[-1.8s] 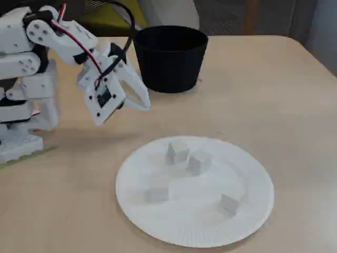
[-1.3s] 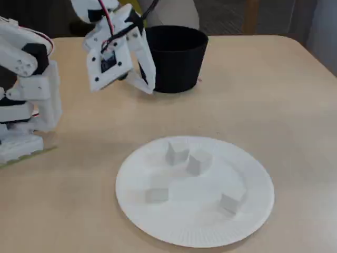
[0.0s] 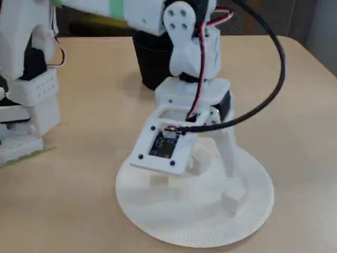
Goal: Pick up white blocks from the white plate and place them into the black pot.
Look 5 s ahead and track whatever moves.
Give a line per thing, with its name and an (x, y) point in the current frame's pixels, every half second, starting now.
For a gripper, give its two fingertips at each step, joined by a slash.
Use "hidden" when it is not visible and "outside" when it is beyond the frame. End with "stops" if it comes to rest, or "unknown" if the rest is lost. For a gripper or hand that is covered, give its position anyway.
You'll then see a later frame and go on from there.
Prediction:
white block: (233, 199) (233, 199) (238, 193) hidden (161, 0) (163, 23) hidden hidden hidden hidden hidden
gripper: (193, 168)/(227, 176) (204, 188)/(253, 203) (230, 196)/(244, 200) (303, 15)/(317, 3) (161, 5)/outside (161, 32)/(167, 25) (165, 34)/(178, 20) (170, 79)/(170, 79) (138, 148)/(138, 148) (132, 172)/(178, 176) (142, 183)/(183, 186)

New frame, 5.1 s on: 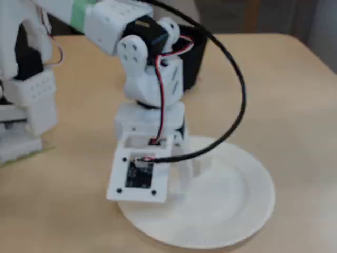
white block: hidden (167, 189) hidden (163, 11) (169, 38) hidden hidden hidden hidden hidden hidden
white block: (179, 151) hidden hidden (179, 151) (179, 151) (179, 151) (179, 151) (179, 151) (179, 151) (183, 150) (209, 70)
gripper: (149, 187)/(183, 189) (164, 191)/(177, 192) (230, 73)/(241, 66) (161, 9)/(167, 0) (163, 23)/(169, 12) (173, 38)/(174, 38) (153, 98)/(153, 98) (159, 132)/(173, 129) (162, 144)/(193, 138) (172, 157)/(185, 155) (215, 121)/(227, 116)

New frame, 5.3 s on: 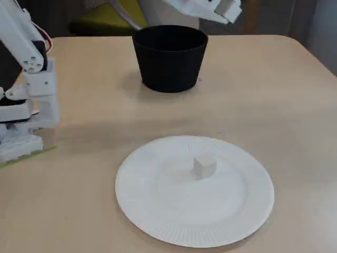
white block: (228, 11) (171, 28) hidden hidden hidden hidden hidden hidden hidden hidden hidden
white block: (205, 166) (205, 166) (205, 166) (205, 166) (205, 166) (205, 166) (205, 167) (220, 146) (228, 92) (189, 40) (165, 9)
gripper: (229, 23)/(236, 12) (172, 37)/(176, 28) (174, 39)/(185, 16) (195, 83)/(195, 83) (192, 144)/(196, 142) (196, 162)/(229, 146) (192, 174)/(211, 165) (199, 176)/(210, 171) (242, 54)/(252, 46) (165, 2)/outside (169, 22)/(172, 14)

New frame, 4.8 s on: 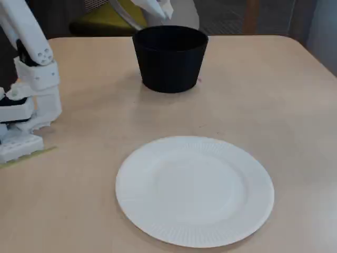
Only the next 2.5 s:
gripper: (166, 18)/(169, 11) (169, 25)/(179, 1) outside (142, 33)/(142, 33) (135, 108)/(135, 108) (133, 116)/(133, 116)

